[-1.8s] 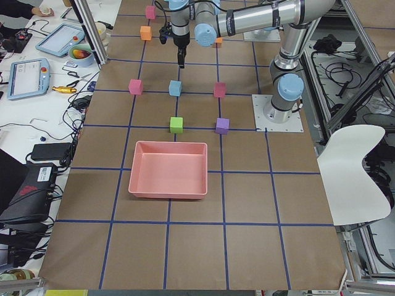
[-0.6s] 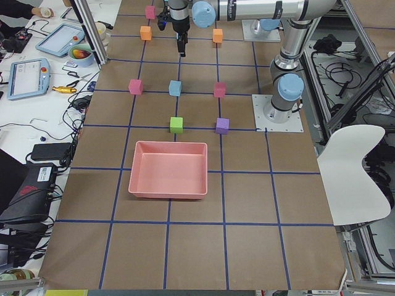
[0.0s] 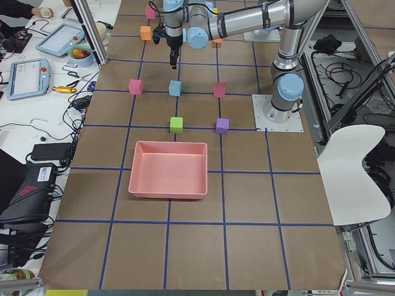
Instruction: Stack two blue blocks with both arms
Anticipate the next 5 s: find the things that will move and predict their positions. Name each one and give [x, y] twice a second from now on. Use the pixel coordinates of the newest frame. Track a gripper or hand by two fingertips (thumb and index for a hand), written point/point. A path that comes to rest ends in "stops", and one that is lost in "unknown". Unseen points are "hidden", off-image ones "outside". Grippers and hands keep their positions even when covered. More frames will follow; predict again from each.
light blue block: [175, 88] [175, 88] [175, 88] [175, 88] [175, 88] [172, 84] [167, 80] [164, 76] stops
left gripper: [173, 69]/[174, 65] [174, 79]/[175, 74] [173, 85]/[175, 80] [172, 89]/[174, 84] [171, 92]/[174, 85] [168, 87]/[170, 81] [164, 82]/[166, 76] [161, 78]/[164, 72] stops
right gripper: outside outside outside outside [173, 25]/[174, 20] [175, 29]/[176, 24] [177, 33]/[178, 29] [178, 36]/[180, 32] [178, 36]/[180, 32] [180, 38]/[181, 33] [184, 41]/[185, 37]

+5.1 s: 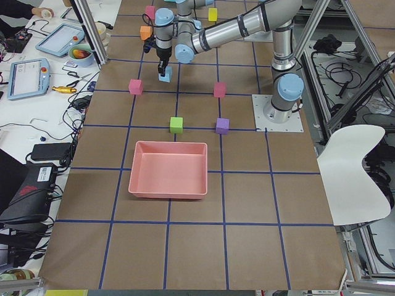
light blue block: [165, 74] [166, 74] [166, 74] [168, 73] [170, 70] [181, 57] [191, 50] [196, 51] [198, 51] stops
left gripper: [162, 76]/[164, 71] [163, 76]/[165, 71] [163, 76]/[165, 71] [164, 75]/[167, 70] [167, 71]/[170, 66] [179, 59]/[181, 54] [188, 51]/[190, 47] [194, 52]/[196, 47] [192, 52]/[194, 47] [189, 52]/[191, 47] [186, 52]/[187, 47]
right gripper: [185, 42]/[186, 38] [188, 47]/[189, 42] [191, 52]/[192, 47] [189, 48]/[191, 43] [185, 35]/[186, 31] outside outside outside outside outside outside

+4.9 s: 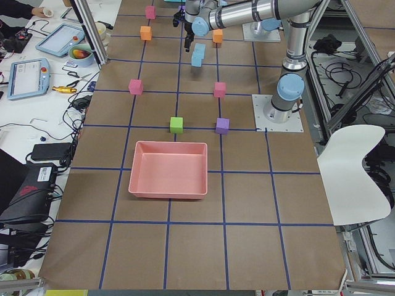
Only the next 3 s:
left gripper: [187, 52]/[188, 47] [185, 52]/[186, 47] [182, 51]/[183, 47] stops
person's hand: [46, 9]/[49, 16] [46, 9]/[49, 16] [46, 9]/[48, 16] [46, 9]/[48, 16] [46, 11]/[48, 13] [45, 12]/[48, 9] [45, 14]/[48, 7]

